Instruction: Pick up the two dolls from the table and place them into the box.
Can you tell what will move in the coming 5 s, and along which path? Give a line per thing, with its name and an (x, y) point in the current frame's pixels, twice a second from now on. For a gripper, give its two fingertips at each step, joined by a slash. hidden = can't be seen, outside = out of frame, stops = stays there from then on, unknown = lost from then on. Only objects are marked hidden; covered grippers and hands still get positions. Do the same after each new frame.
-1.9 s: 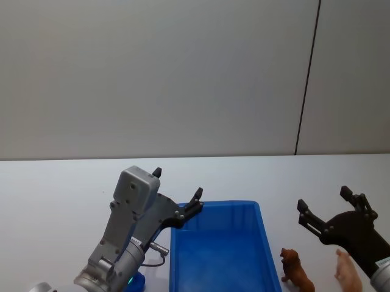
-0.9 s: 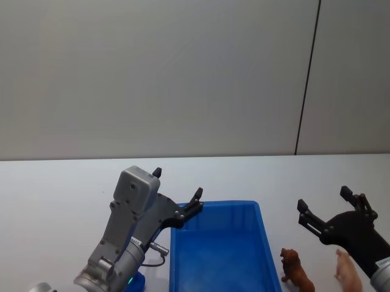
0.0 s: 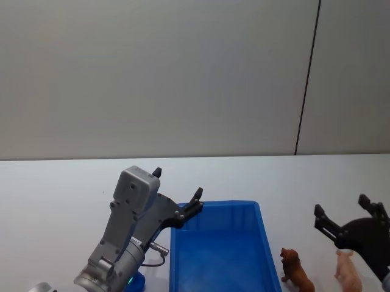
pink toy pig: (348, 272) (348, 272) (348, 272) (348, 272) (347, 270) (342, 257) (321, 238) (274, 234) (210, 280) (197, 280) (197, 280)
right gripper: (317, 206)/(362, 196) (329, 233)/(374, 224) (339, 257)/(384, 249) (337, 273)/(379, 265) (334, 276)/(363, 269) (333, 265)/(354, 259) (314, 246)/(332, 240) (270, 236)/(289, 227) (237, 240)/(265, 226) (244, 244)/(282, 227) (278, 248)/(319, 233)

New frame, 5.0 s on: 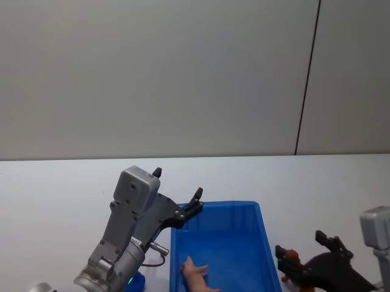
brown toy lion: (296, 271) (296, 271) (296, 271) (296, 271) (300, 265) (292, 237) (264, 221) (228, 258) (221, 268) stops
left gripper: (159, 169)/(200, 189) (159, 169)/(200, 189) (159, 169)/(200, 189) (159, 169)/(200, 189) (159, 169)/(200, 189) (159, 169)/(200, 189) (159, 169)/(200, 189) (159, 169)/(200, 189) (159, 169)/(200, 189) (155, 173)/(196, 192) (135, 190)/(178, 207)
right gripper: (278, 248)/(319, 233) (295, 268)/(335, 251) (292, 277)/(325, 263) (290, 286)/(315, 275) (296, 277)/(313, 270) (289, 249)/(303, 242) (262, 234)/(277, 222) (248, 231)/(278, 215) (269, 229)/(309, 215) (288, 228)/(330, 217) (295, 228)/(338, 218)

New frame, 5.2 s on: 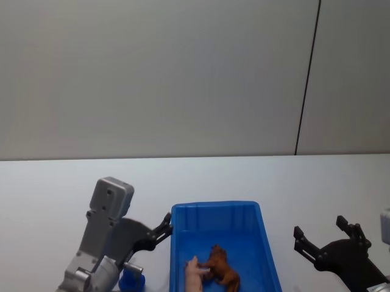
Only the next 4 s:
round blue toy: (132, 280) (132, 280) (132, 280) (131, 280) (129, 274) (133, 249) (153, 231) (181, 220) (192, 238)
left gripper: (126, 198)/(169, 214) (116, 223)/(157, 235) (112, 242)/(151, 252) (118, 254)/(146, 261) (124, 254)/(139, 257) (129, 230)/(142, 233) (151, 206)/(164, 212) (179, 187)/(196, 196) (199, 177)/(228, 199)

